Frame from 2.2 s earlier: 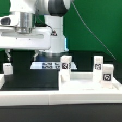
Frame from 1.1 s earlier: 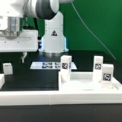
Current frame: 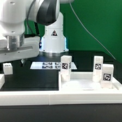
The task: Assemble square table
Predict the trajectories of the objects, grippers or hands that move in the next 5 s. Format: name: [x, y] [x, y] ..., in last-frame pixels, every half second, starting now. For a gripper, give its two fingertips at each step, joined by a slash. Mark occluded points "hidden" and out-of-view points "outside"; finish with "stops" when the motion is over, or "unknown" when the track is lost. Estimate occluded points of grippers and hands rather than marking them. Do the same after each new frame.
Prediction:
white table leg with tags: [8, 68] [8, 68] [8, 68] hidden hidden hidden [13, 62] [16, 60] [19, 56] [23, 56] [28, 56]
gripper: [1, 69]/[18, 66] [3, 70]/[20, 66] [0, 69]/[17, 67] outside/[15, 68] outside/[16, 69] [5, 71]/[12, 70] [6, 70]/[13, 69] [12, 61]/[19, 61] [13, 60]/[21, 59] [20, 56]/[29, 56] [25, 53]/[34, 53]

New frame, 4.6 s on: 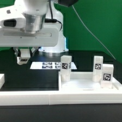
white table leg with tags: [24, 57] [29, 56] [26, 58] [38, 59] [44, 61] [49, 62] [51, 64] [55, 65] [60, 66] [63, 67] [63, 67]
gripper: [20, 56]/[28, 56] [26, 53]/[35, 53] [24, 53]/[33, 54] [35, 54]/[44, 54] [39, 54]/[48, 54] [46, 57]/[56, 57] [44, 57]/[55, 57] [51, 56]/[61, 57] [59, 59]/[69, 60] [59, 59]/[69, 59] [58, 59]/[68, 59]

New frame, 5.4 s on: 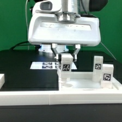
white table leg with tags: [65, 69] [65, 68] [65, 68] [66, 68] [68, 69] [70, 69] [71, 70] [70, 71] [68, 73] [67, 75] [66, 75]
white square tabletop: [87, 83] [87, 83] [87, 83] [87, 83] [87, 83] [87, 83] [87, 83] [87, 83] [86, 83] [84, 83] [83, 82]
white table leg with tags: [66, 68] [66, 68] [66, 68] [66, 68] [66, 68] [66, 68] [66, 68] [66, 68] [66, 68] [64, 68] [62, 68]
white table leg with tags: [98, 69] [98, 69] [98, 69] [98, 69] [98, 69] [98, 69] [98, 69] [98, 69] [97, 69] [95, 68] [93, 68]
white table leg with tags: [107, 77] [107, 77] [107, 77] [107, 77] [107, 77] [107, 77] [107, 77] [107, 77] [106, 77] [104, 76] [104, 76]
gripper: [61, 61]/[71, 61] [60, 60]/[70, 60] [64, 59]/[74, 59] [61, 59]/[72, 60] [62, 61]/[72, 61] [61, 62]/[72, 62] [67, 62]/[78, 62] [66, 63]/[77, 63] [62, 66]/[73, 66] [61, 68]/[71, 69] [62, 69]/[72, 69]

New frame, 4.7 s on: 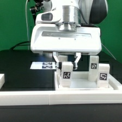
white table leg with tags: [67, 75] [66, 75] [66, 75] [66, 75] [66, 75] [66, 75] [66, 75] [65, 75] [68, 75] [69, 75] [70, 75]
white table leg with tags: [62, 68] [62, 68] [62, 68] [62, 68] [62, 68] [62, 68] [62, 68] [62, 68] [59, 69] stops
white table leg with tags: [94, 68] [93, 68] [93, 68] [93, 68] [93, 68] [93, 68] [93, 68] [93, 68] [89, 67] stops
white table leg with tags: [103, 76] [104, 76] [104, 76] [104, 76] [104, 76] [104, 76] [104, 76] [104, 76] [105, 74] stops
gripper: [62, 69]/[72, 69] [58, 69]/[76, 69] [55, 68]/[78, 69] [55, 63]/[78, 63] [55, 68]/[77, 65] [53, 69]/[75, 67] [55, 70]/[74, 68] [59, 70]/[69, 69] [64, 69]/[74, 69] [65, 69]/[73, 70] [68, 69]/[73, 70]

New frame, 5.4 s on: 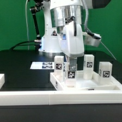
gripper: [71, 69]/[73, 71] [73, 69]/[72, 71] [71, 69]/[76, 72] [67, 68]/[81, 71] [62, 69]/[84, 70] [58, 70]/[80, 69] [63, 70]/[74, 69] [64, 70]/[74, 69] [67, 69]/[75, 70] [69, 69]/[74, 70] [72, 69]/[73, 71]

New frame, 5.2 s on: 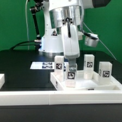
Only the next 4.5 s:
gripper: [73, 69]/[73, 71] [74, 69]/[73, 71] [74, 67]/[79, 71] [70, 68]/[83, 71] [64, 70]/[83, 72] [61, 70]/[83, 70] [60, 71]/[80, 70] [65, 71]/[75, 70] [65, 70]/[74, 71] [65, 70]/[71, 72]

